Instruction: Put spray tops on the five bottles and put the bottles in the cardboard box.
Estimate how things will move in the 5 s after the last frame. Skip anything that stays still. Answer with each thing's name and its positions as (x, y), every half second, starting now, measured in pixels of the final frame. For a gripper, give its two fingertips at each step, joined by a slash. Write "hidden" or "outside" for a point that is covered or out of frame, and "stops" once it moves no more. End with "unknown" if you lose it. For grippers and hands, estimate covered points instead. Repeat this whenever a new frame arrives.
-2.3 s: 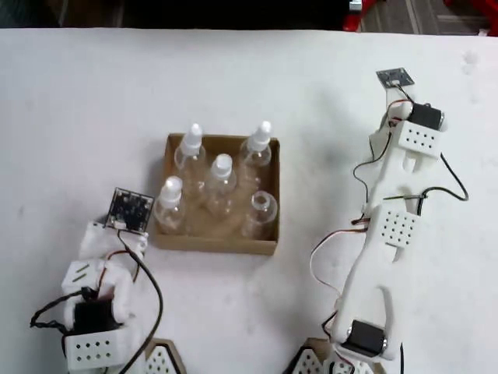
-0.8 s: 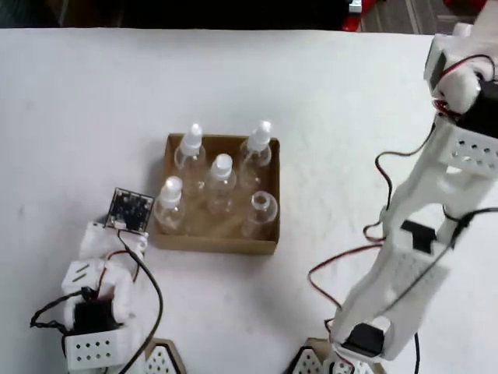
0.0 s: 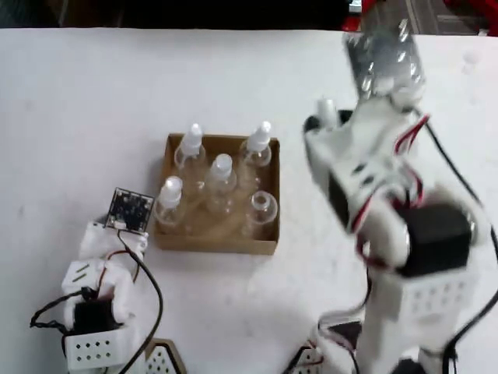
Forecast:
white spray top: (329, 119) (273, 122) (265, 120) (267, 131) (266, 146) (266, 163) (270, 181) (265, 198) stops
right gripper: (312, 119)/(339, 112) (256, 114)/(282, 109) (249, 108)/(275, 104) (253, 120)/(278, 116) (253, 137)/(276, 133) (253, 154)/(277, 151) (257, 170)/(281, 165) (249, 182)/(277, 172) (252, 181)/(277, 173) (273, 171)/(309, 161) (294, 162)/(340, 150)

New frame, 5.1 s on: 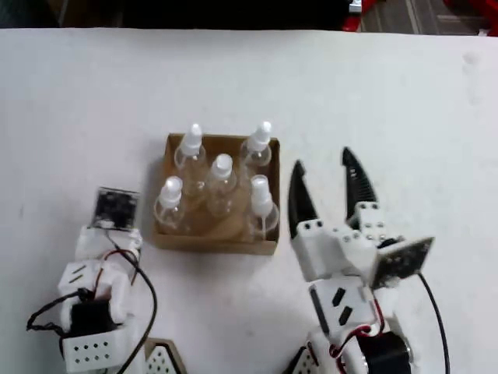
left gripper: (121, 218)/(126, 219) (84, 200)/(89, 200) (84, 210)/(89, 209) (97, 227)/(103, 226) (107, 237)/(112, 237) (114, 245)/(120, 245) (113, 245)/(119, 245) (113, 245)/(118, 245) (124, 244)/(130, 245) stops
right gripper: (298, 160)/(346, 147) (336, 165)/(350, 162) (348, 185)/(356, 185) (350, 206)/(358, 206) (349, 228)/(356, 229) (347, 246)/(354, 246) (341, 246)/(348, 246) (339, 246)/(345, 246) (344, 246)/(351, 246) stops

